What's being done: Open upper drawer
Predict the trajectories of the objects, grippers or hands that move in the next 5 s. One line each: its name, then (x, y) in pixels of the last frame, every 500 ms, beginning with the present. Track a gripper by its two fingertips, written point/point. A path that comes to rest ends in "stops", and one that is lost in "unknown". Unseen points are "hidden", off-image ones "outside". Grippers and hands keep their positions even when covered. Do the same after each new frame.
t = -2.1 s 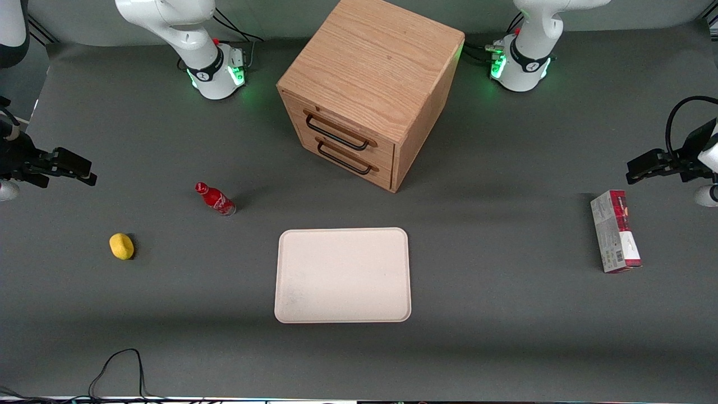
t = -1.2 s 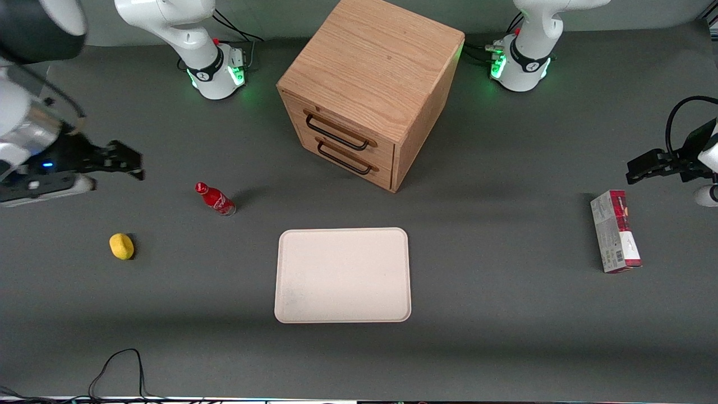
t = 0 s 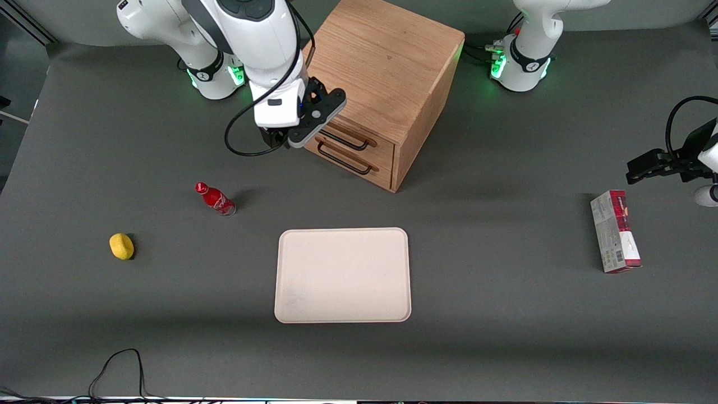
upper wooden drawer with black handle: (365, 93) (365, 93) (365, 93) (365, 93) (365, 93) (365, 93) (363, 95) (358, 103) (353, 110) (345, 124) (335, 140)
gripper: (287, 145)/(317, 117) (303, 143)/(325, 111) (316, 148)/(336, 116) (317, 159)/(336, 128) (318, 164)/(336, 134) (317, 166)/(335, 136) (314, 170)/(333, 141) (312, 173)/(331, 144) (303, 186)/(322, 157) (293, 201)/(314, 173) (280, 219)/(302, 190)

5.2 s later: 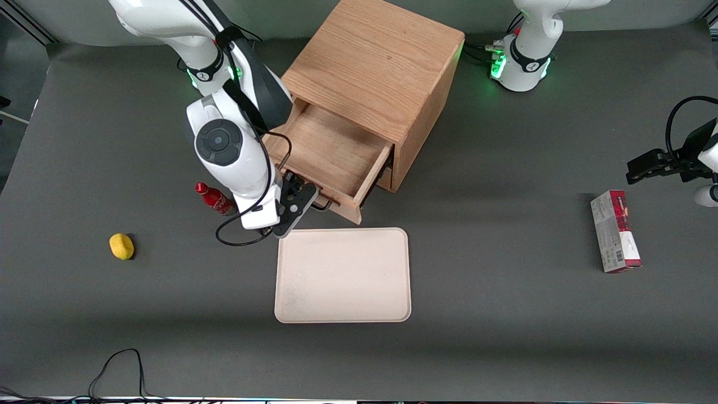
upper wooden drawer with black handle: (331, 146) (326, 153) (321, 161) (317, 166) stops
gripper: (275, 227)/(297, 198) (261, 242)/(284, 213) (255, 247)/(278, 218) (246, 245)/(271, 214) (204, 228)/(240, 198) (109, 201)/(159, 187) (54, 194)/(101, 188) (47, 184)/(90, 181) (56, 187)/(100, 184) stops

